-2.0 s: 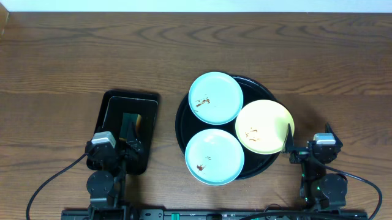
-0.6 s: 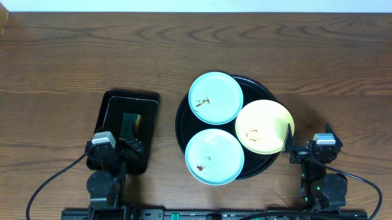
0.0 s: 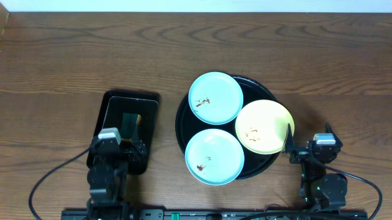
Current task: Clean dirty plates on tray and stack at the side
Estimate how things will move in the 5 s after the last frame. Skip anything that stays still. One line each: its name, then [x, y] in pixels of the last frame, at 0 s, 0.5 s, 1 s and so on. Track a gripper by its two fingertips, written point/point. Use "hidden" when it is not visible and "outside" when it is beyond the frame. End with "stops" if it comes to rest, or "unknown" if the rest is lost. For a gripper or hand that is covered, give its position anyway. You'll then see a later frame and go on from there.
robot's left gripper: [109, 128]/[137, 126] [109, 110]/[139, 107] [126, 122]/[152, 117] [126, 105]/[151, 102] [104, 111]/[131, 102] [111, 116]/[135, 111] [119, 116]/[143, 115] [127, 123]/[141, 121] [127, 120]/[141, 118] [119, 121]/[142, 117] [121, 135]/[143, 129]

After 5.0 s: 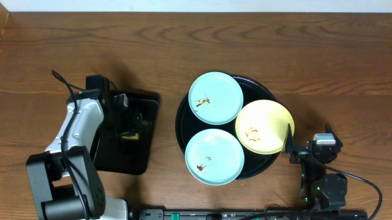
robot's left gripper: [121, 135]/[143, 129] [121, 136]/[143, 130] [127, 133]/[139, 130] [120, 129]/[144, 123] [120, 125]/[142, 120] [131, 124]/[132, 124] stops
robot's right gripper: [289, 124]/[324, 124] [289, 124]/[324, 124] [289, 124]/[324, 124] [289, 124]/[324, 124] [289, 124]/[324, 124] [289, 124]/[324, 124] [289, 124]/[324, 124] [289, 124]/[324, 124] [288, 125]/[324, 124] [278, 115]/[312, 112] [254, 130]/[279, 132]

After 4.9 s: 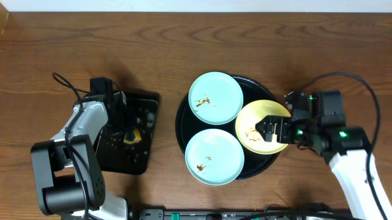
green and yellow sponge: [132, 130] [132, 129] [132, 128] [132, 128] [132, 128] [132, 128] [132, 128] [132, 128] [132, 128] [132, 125] [132, 118]
yellow plate: [265, 127] [265, 127] [265, 127] [265, 127] [265, 127] [265, 127] [265, 127] [262, 124] [259, 117] [258, 117] [250, 126]
light blue plate: [216, 98] [216, 98] [216, 98] [216, 98] [216, 98] [216, 98] [216, 98] [212, 97] [206, 97] [203, 97] [200, 95]
light blue plate: [214, 157] [214, 157] [214, 157] [214, 157] [214, 157] [214, 157] [214, 157] [213, 157] [210, 158] [207, 157] [200, 155]
round black tray: [230, 127] [230, 127] [230, 127] [230, 127] [230, 127] [230, 127] [230, 127] [229, 127] [228, 127] [226, 127] [220, 126]
robot's left gripper: [132, 127]/[133, 127] [132, 126]/[133, 126] [131, 126]/[133, 125] [131, 126]/[133, 125] [131, 126]/[133, 125] [131, 126]/[133, 125] [131, 126]/[133, 125] [131, 126]/[133, 125] [131, 126]/[133, 125] [132, 125]/[133, 125] [131, 117]/[132, 117]
robot's right gripper: [255, 127]/[281, 129] [280, 129]/[308, 139] [284, 123]/[312, 135] [285, 118]/[307, 125] [276, 116]/[301, 124] [276, 116]/[297, 124] [275, 119]/[295, 128] [276, 124]/[288, 131] [283, 125]/[283, 125] [283, 128]/[283, 128] [273, 134]/[273, 134]

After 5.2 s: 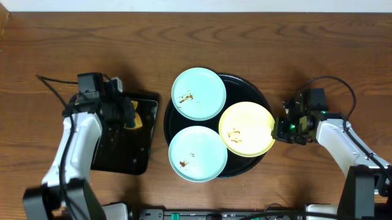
green and yellow sponge: [132, 116] [170, 117] [214, 126] [248, 124] [251, 126] [250, 125] [242, 125] [246, 123] [264, 128] [253, 124] [235, 114]
yellow plate: [247, 129] [248, 127] [248, 123] [248, 121] [248, 122] stops
robot's left gripper: [133, 111]/[134, 110] [184, 108]/[185, 108] [221, 123]/[222, 124] [252, 121]/[253, 122] [253, 124]/[254, 125] [257, 125]/[258, 125] [241, 126]/[243, 126] [248, 119]/[249, 119] [273, 127]/[274, 127] [262, 127]/[263, 127] [232, 115]/[233, 114]

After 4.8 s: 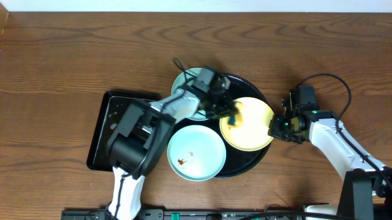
green and yellow sponge: [235, 114] [235, 114] [241, 113] [256, 123] [245, 133] [233, 127] [230, 121] [230, 119] [225, 112] [203, 108] [180, 104]
yellow plate: [247, 124] [246, 125] [246, 126] [246, 126] [246, 126] [246, 126] [246, 126] [246, 126] [246, 124] [246, 114] [246, 103]
robot's left gripper: [236, 114]/[237, 113] [233, 115]/[234, 115] [243, 105]/[244, 105] [261, 122]/[262, 122] [247, 134]/[248, 134] [235, 127]/[236, 127] [230, 120]/[231, 120] [228, 121]/[230, 120] [230, 108]/[232, 108] [187, 99]/[188, 99] [170, 98]/[171, 98]
robot's right gripper: [273, 132]/[273, 132] [273, 133]/[273, 133] [273, 133]/[273, 133] [273, 133]/[273, 133] [273, 133]/[273, 133] [273, 134]/[273, 134] [273, 134]/[273, 134] [273, 134]/[273, 134] [273, 134]/[273, 134] [277, 131]/[277, 131] [277, 99]/[277, 99]

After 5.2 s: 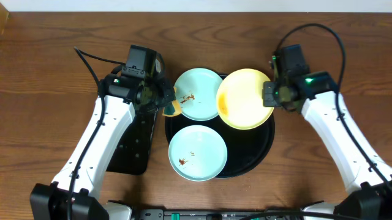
green and yellow sponge: [171, 102] [171, 102] [173, 101] [174, 100] [174, 99] [174, 100] [174, 101] [175, 102] [167, 101] [159, 100] [151, 100]
yellow plate: [246, 99] [266, 98] [273, 81] [275, 65] [271, 69] [277, 80] [303, 91] [329, 103] [333, 104] [337, 106] [341, 107]
robot's left gripper: [170, 98]/[171, 98] [170, 98]/[171, 97] [173, 96]/[174, 96] [173, 96]/[174, 95] [173, 95]/[174, 95] [173, 95]/[174, 95] [173, 95]/[174, 95] [174, 98]/[176, 98] [174, 98]/[176, 98] [170, 98]/[171, 97] [150, 95]/[151, 95]
robot's right gripper: [274, 95]/[274, 95] [293, 94]/[293, 94] [293, 68]/[293, 68] [289, 56]/[289, 56] [288, 56]/[288, 56] [279, 77]/[279, 77] [322, 96]/[322, 96] [357, 120]/[357, 120] [351, 125]/[365, 140] [339, 99]/[362, 121] [303, 83]/[327, 95]

